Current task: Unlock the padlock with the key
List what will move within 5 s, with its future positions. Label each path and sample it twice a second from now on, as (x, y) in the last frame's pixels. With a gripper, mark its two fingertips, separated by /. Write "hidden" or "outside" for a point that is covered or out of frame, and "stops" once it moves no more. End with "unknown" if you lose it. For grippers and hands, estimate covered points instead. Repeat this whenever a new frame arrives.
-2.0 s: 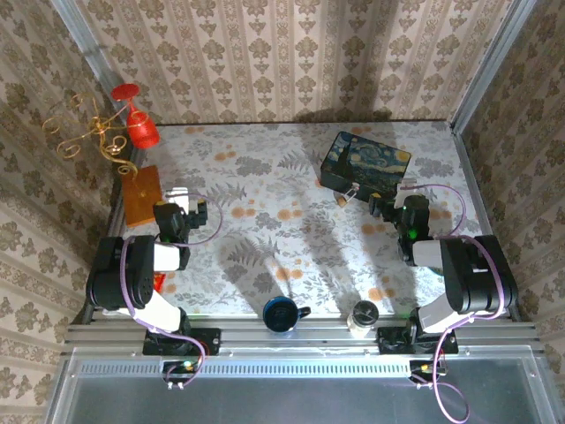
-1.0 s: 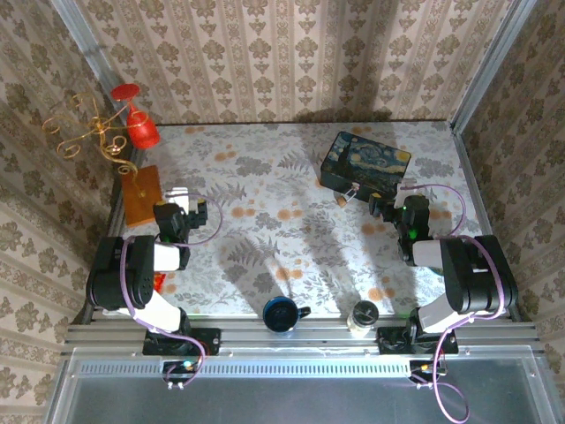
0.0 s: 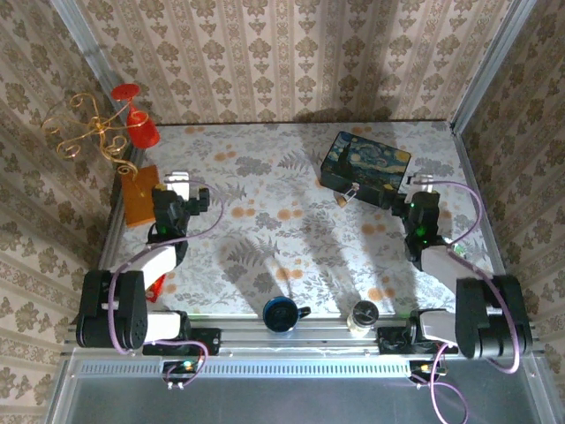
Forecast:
Starry Night patterned box: (365, 170) (365, 170) (365, 170) (361, 168) (337, 167) (302, 168) (266, 176) (262, 178) (264, 176) (267, 174) (268, 174)
brass padlock: (343, 199) (343, 199) (343, 199) (343, 199) (330, 199) (308, 199) (286, 205) stops
robot's left gripper: (167, 184)/(200, 184) (210, 150)/(240, 147) (284, 158)/(308, 159) (317, 161)/(336, 163) (305, 165)/(321, 166) (268, 177)/(284, 175) (237, 201)/(254, 196) (242, 212)/(261, 208) (240, 208)/(259, 203) (240, 203)/(258, 199) (239, 203)/(266, 198)
robot's right gripper: (390, 186)/(422, 190) (404, 163)/(434, 177) (392, 176)/(415, 189) (383, 173)/(400, 183) (364, 166)/(381, 173) (324, 163)/(341, 166) (288, 170)/(305, 169) (283, 167)/(303, 165) (283, 167)/(304, 164) (284, 167)/(307, 164) (299, 171)/(328, 167)

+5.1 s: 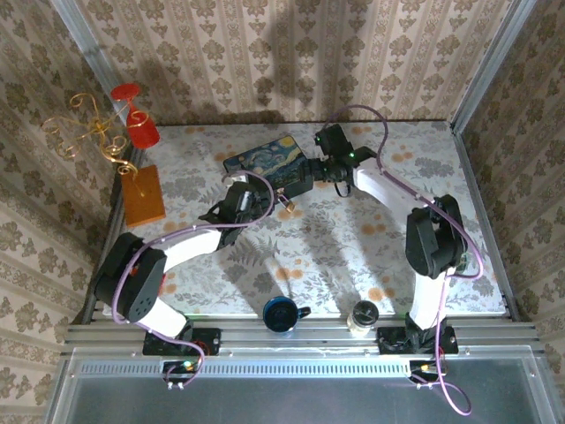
robot's left gripper: (237, 202)/(266, 196) (227, 201)/(257, 195) (221, 206)/(251, 200) (221, 208)/(251, 201) (222, 209)/(251, 202) (222, 210)/(252, 204) (222, 210)/(252, 204) (225, 210)/(254, 204) (231, 200)/(260, 197) (250, 194)/(270, 206) (277, 196)/(288, 210)
robot's right gripper: (306, 173)/(333, 170) (315, 212)/(338, 208) (311, 225)/(329, 223) (302, 226)/(317, 225) (302, 229)/(314, 228) (305, 229)/(312, 228) (308, 229)/(312, 228) (310, 225)/(311, 225) (302, 207)/(303, 207) (292, 194)/(293, 194) (285, 179)/(286, 179)

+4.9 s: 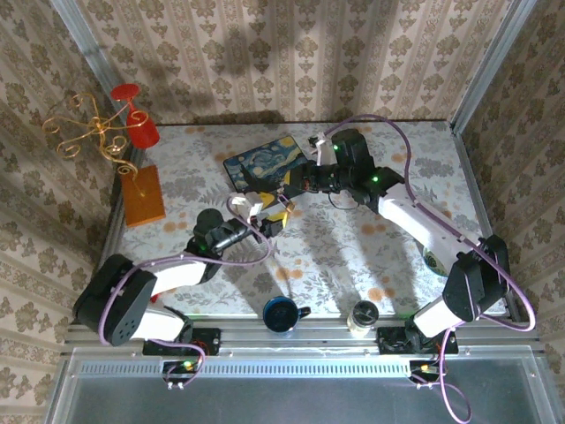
small silver key: (282, 185) (282, 185) (282, 186) (282, 187) (272, 182) (267, 208) (275, 224) stops
robot's left gripper: (274, 197)/(286, 212) (284, 188)/(295, 203) (285, 188)/(290, 195) (286, 190)/(288, 192) (275, 188)/(275, 188) (272, 206)/(272, 206) (273, 226)/(273, 227) (272, 227)/(272, 228) stops
robot's right gripper: (286, 179)/(286, 179) (285, 181)/(286, 181) (285, 181)/(285, 181) (285, 183)/(285, 183) (290, 184)/(295, 185) (301, 180)/(308, 177) (286, 208)/(289, 202) (280, 217)/(283, 210) (275, 224)/(278, 218) stops

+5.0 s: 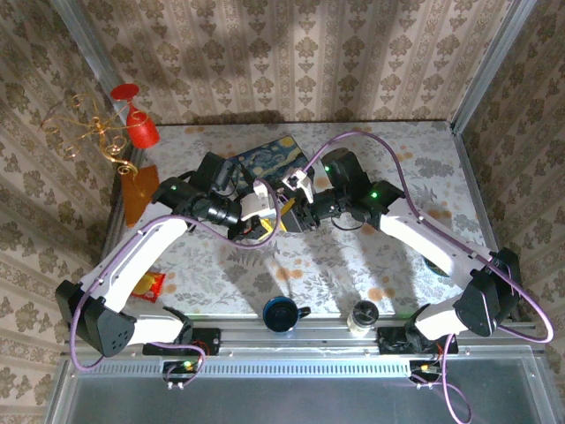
small silver key: (276, 227) (276, 227) (279, 216) (279, 197) (284, 185) (286, 177) (282, 173) (281, 173) (278, 175) stops
robot's left gripper: (271, 231)/(271, 231) (270, 230)/(270, 231) (258, 207)/(263, 223) (254, 181)/(263, 190) (263, 159)/(266, 171) (260, 164)/(264, 172) (273, 169)/(276, 173) (277, 168)/(277, 168) stops
robot's right gripper: (276, 222)/(279, 217) (277, 221)/(278, 220) (283, 211)/(284, 211) (286, 192)/(286, 192) (291, 183)/(291, 183) (293, 173)/(293, 173) (288, 171)/(288, 171) (287, 171)/(287, 171) (281, 174)/(282, 173) stops

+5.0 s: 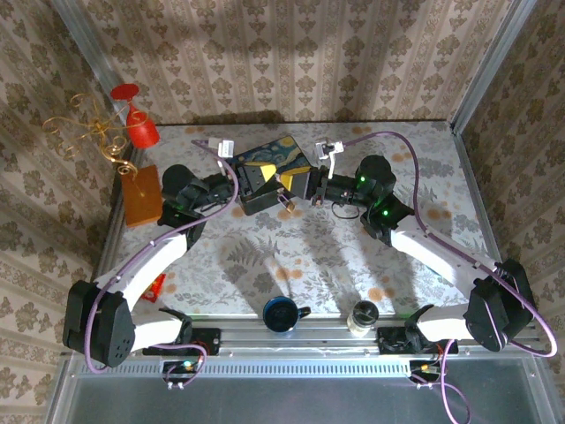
small silver key: (277, 177) (276, 176) (276, 175) (290, 181) (303, 187) (319, 194) (341, 206) (345, 206) (348, 205) stops
robot's left gripper: (274, 167)/(274, 167) (274, 165)/(274, 165) (274, 165)/(274, 165) (274, 163)/(275, 168) (245, 165)/(263, 168) (255, 202)/(282, 195) (270, 206)/(294, 198) (277, 209)/(300, 202) (273, 209)/(292, 202) (277, 205)/(293, 200) (278, 207)/(288, 203)
robot's right gripper: (281, 178)/(283, 177) (281, 177)/(282, 175) (280, 175)/(280, 174) (280, 174)/(280, 174) (296, 177)/(296, 177) (324, 197)/(324, 198) (344, 206)/(344, 207) (359, 205)/(359, 205) stops

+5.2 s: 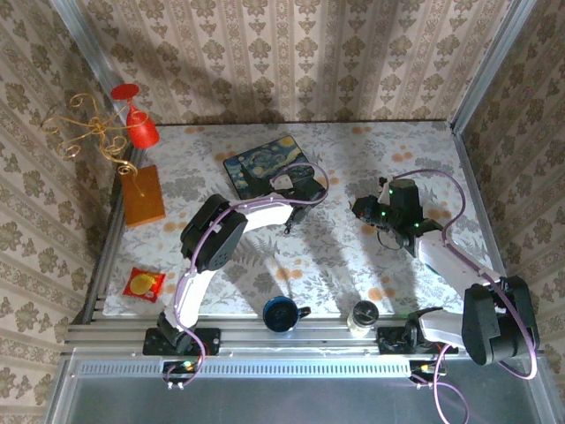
Starry Night patterned box: (268, 174) (268, 174) (268, 174) (269, 174) (272, 176) (276, 178) (279, 179) stops
small silver key: (350, 204) (350, 204) (350, 204) (349, 205) (343, 211) (328, 222) (327, 228) (324, 227) (320, 225) (318, 222) (318, 218)
robot's left gripper: (278, 207)/(290, 203) (278, 207)/(290, 203) (279, 209)/(289, 205) (282, 210)/(289, 207) (289, 212)/(297, 209) (300, 211)/(307, 208) (307, 211)/(313, 207) stops
robot's right gripper: (354, 205)/(354, 205) (353, 205)/(354, 205) (353, 204)/(354, 204) (353, 204)/(354, 204) (345, 212)/(346, 212) (331, 221)/(331, 221) (331, 229)/(331, 229) (330, 230)/(330, 230) (324, 227)/(324, 227) (324, 223)/(324, 223) (323, 217)/(323, 218)

